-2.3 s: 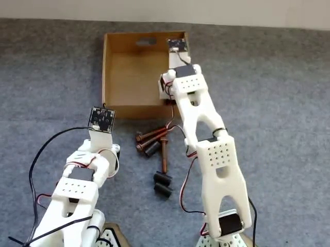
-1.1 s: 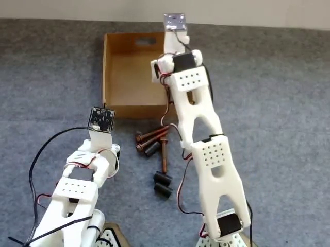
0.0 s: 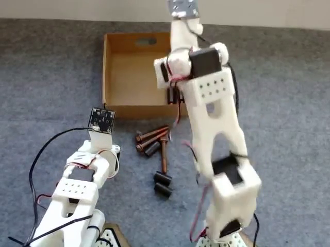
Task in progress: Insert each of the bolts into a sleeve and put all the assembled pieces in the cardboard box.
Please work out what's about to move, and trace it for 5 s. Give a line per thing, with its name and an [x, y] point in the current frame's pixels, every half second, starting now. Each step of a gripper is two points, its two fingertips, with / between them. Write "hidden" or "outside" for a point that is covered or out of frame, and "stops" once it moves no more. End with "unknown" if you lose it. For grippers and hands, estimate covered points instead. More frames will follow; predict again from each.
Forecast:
black sleeve: [162, 179] [162, 179] [162, 179] hidden hidden hidden hidden hidden [205, 156] [204, 159] [204, 160]
left gripper: [103, 155]/[110, 156] [100, 154]/[107, 155] [86, 152]/[93, 151] [71, 150]/[78, 148] stops
right gripper: [168, 78]/[181, 77] [162, 134]/[173, 128] [159, 173]/[168, 163] [157, 183]/[166, 172] [158, 184]/[167, 173] [159, 183]/[166, 173] [158, 171]/[166, 163] [175, 165]/[185, 160] [193, 159]/[203, 157] [198, 157]/[210, 155] [197, 158]/[210, 156]

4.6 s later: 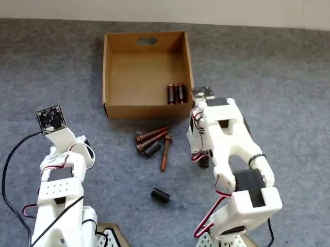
black sleeve: [204, 160] [204, 160] [204, 160] [204, 160] [205, 163] [210, 155] [217, 145] [227, 138] [232, 137] stops
left gripper: [71, 150]/[78, 148] [71, 150]/[78, 148] [71, 150]/[78, 148] [71, 150]/[78, 148] [71, 150]/[78, 148] [85, 146]/[93, 145] [103, 141]/[110, 142] [130, 140]/[138, 143] [154, 145]/[170, 148] [160, 144]/[174, 147] [161, 144]/[173, 146]
right gripper: [197, 156]/[210, 154] [197, 158]/[210, 156] [197, 158]/[210, 156] [199, 160]/[209, 158] [200, 162]/[211, 160] [205, 154]/[216, 153] [210, 144]/[223, 144] [220, 135]/[233, 137] [224, 135]/[237, 136] stops

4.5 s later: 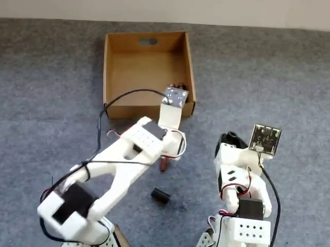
copper-coloured bolt: [166, 153] [166, 153] [166, 153] [166, 152] [165, 150] [165, 147] [135, 138] [111, 158] [109, 166] stops
left gripper: [160, 144]/[174, 147] [161, 144]/[173, 146] [162, 144]/[172, 146] [162, 143]/[172, 145] [162, 140]/[172, 142] [162, 137]/[172, 139] [133, 128]/[142, 130] [108, 149]/[118, 151] [106, 156]/[115, 158] stops

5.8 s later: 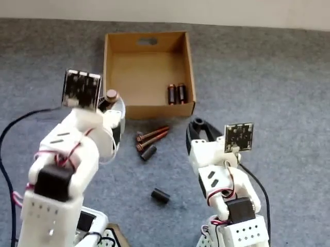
black sleeve: [198, 125] [184, 110] [184, 110] [183, 111] [183, 115] [180, 119] [180, 118] hidden hidden hidden hidden
copper-coloured bolt: [112, 102] [147, 90] [154, 91] [163, 91] [173, 90] [173, 89] [175, 92] [179, 93] [184, 94] [185, 96] [184, 98]
left gripper: [107, 97]/[120, 97] [143, 81]/[158, 83] [149, 82]/[164, 83] [158, 82]/[172, 84] [168, 82]/[182, 84] [168, 80]/[182, 83] [170, 84]/[183, 86] [175, 86]/[188, 88] [180, 88]/[193, 90] [181, 90]/[194, 92] [180, 92]/[192, 94]
right gripper: [190, 123]/[204, 121] [174, 109]/[191, 106] [174, 109]/[191, 106] [174, 110]/[191, 107] [173, 114]/[190, 110] [172, 119]/[187, 113] stops

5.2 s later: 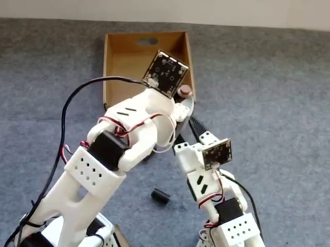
black sleeve: hidden hidden hidden hidden hidden [175, 122] [174, 122] [171, 114] [163, 92] [157, 75] hidden
copper-coloured bolt: [184, 99] [180, 105] [176, 110] [174, 111] [173, 115] [174, 122] [174, 122] [171, 114] [163, 92] [157, 76] hidden
left gripper: [179, 93]/[192, 95] [175, 100]/[187, 102] [171, 104]/[183, 107] [168, 106]/[181, 108] [165, 106]/[179, 107] [153, 101]/[169, 104] [119, 119]/[131, 121] [99, 134]/[108, 135] [98, 142]/[107, 142] [98, 148]/[106, 148] [98, 148]/[106, 148]
right gripper: [172, 118]/[187, 113] [170, 120]/[184, 115] [167, 122]/[181, 118] [167, 122]/[181, 118] [167, 121]/[181, 117] [167, 119]/[181, 114] [167, 119]/[181, 114] [164, 111]/[178, 106] [156, 90]/[169, 86] [149, 75]/[163, 72] [152, 82]/[164, 80]

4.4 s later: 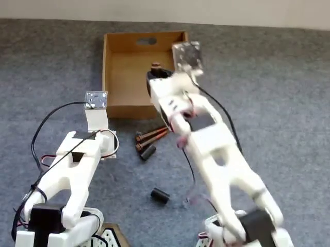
black sleeve: [157, 75] hidden hidden hidden hidden hidden hidden [161, 93] [161, 93] [161, 93] hidden
copper-coloured bolt: [157, 76] hidden hidden hidden hidden hidden hidden [162, 95] [162, 95] [162, 95] hidden
right gripper: [149, 74]/[162, 70] [151, 81]/[164, 78] [153, 88]/[165, 86] [155, 94]/[166, 93] [155, 94]/[167, 93] [156, 94]/[167, 93] [158, 89]/[171, 88] [163, 81]/[175, 79] [168, 74]/[181, 72] [169, 84]/[182, 82] [165, 124]/[177, 118]

